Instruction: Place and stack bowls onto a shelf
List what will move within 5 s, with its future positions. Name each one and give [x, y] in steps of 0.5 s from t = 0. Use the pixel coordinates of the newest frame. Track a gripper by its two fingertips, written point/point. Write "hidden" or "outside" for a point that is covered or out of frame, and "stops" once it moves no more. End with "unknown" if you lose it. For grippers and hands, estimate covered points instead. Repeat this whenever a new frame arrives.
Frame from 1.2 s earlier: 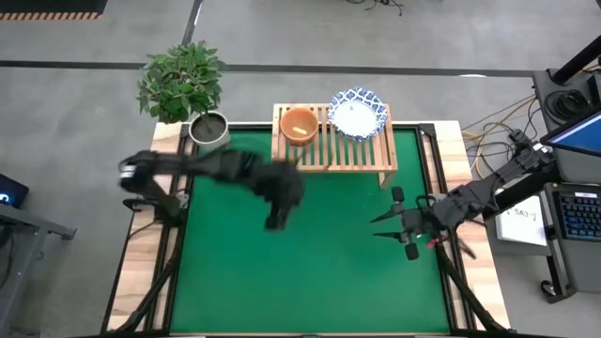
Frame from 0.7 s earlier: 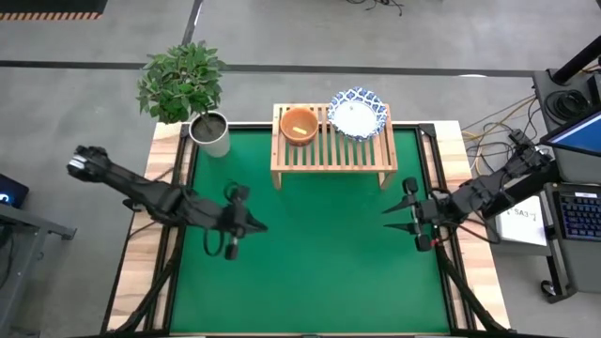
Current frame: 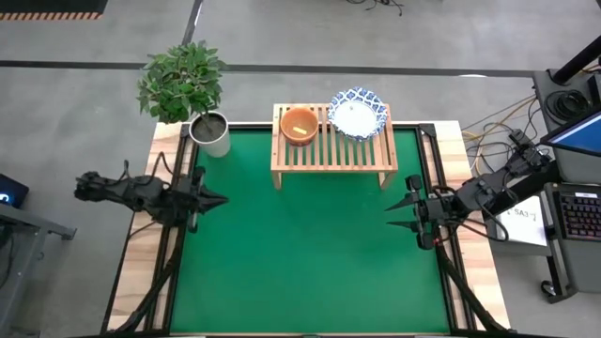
robot's right gripper: [387, 221]/[385, 211] [389, 221]/[386, 211] [403, 214]/[400, 203] [395, 222]/[393, 212] [391, 233]/[387, 224] stops

